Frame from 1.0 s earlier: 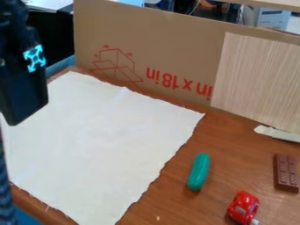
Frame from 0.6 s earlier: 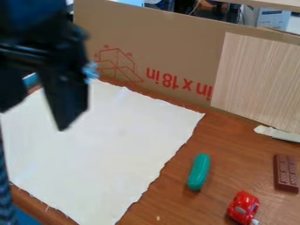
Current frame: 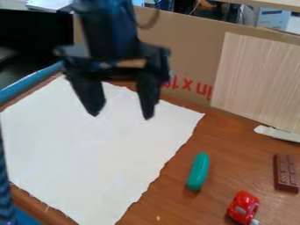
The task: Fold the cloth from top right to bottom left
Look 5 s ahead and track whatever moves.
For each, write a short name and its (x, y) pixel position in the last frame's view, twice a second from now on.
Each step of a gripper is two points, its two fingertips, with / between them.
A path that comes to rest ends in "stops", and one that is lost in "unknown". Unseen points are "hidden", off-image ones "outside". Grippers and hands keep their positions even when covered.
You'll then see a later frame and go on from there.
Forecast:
white cloth: (89, 140) (89, 140) (89, 140) (89, 140) (89, 140) (89, 140) (89, 140) (89, 140) (90, 140) (87, 139) (80, 140)
black robot gripper: (95, 115)/(148, 118) (141, 105)/(185, 103) (161, 96)/(198, 91) (170, 105)/(203, 99) (169, 109)/(200, 105) (168, 113)/(197, 110) (167, 118)/(194, 115) (170, 118)/(189, 116) (177, 117)/(183, 114) (165, 103)/(171, 100) (130, 98)/(136, 95)

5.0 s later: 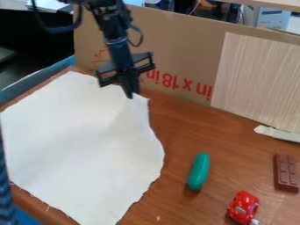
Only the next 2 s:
white cloth: (80, 140) (70, 143) (54, 140) (45, 139) (45, 141)
black robot gripper: (130, 98)/(136, 95) (81, 109)/(88, 105) (26, 100)/(34, 97) (1, 90)/(9, 86) (0, 106)/(7, 94)

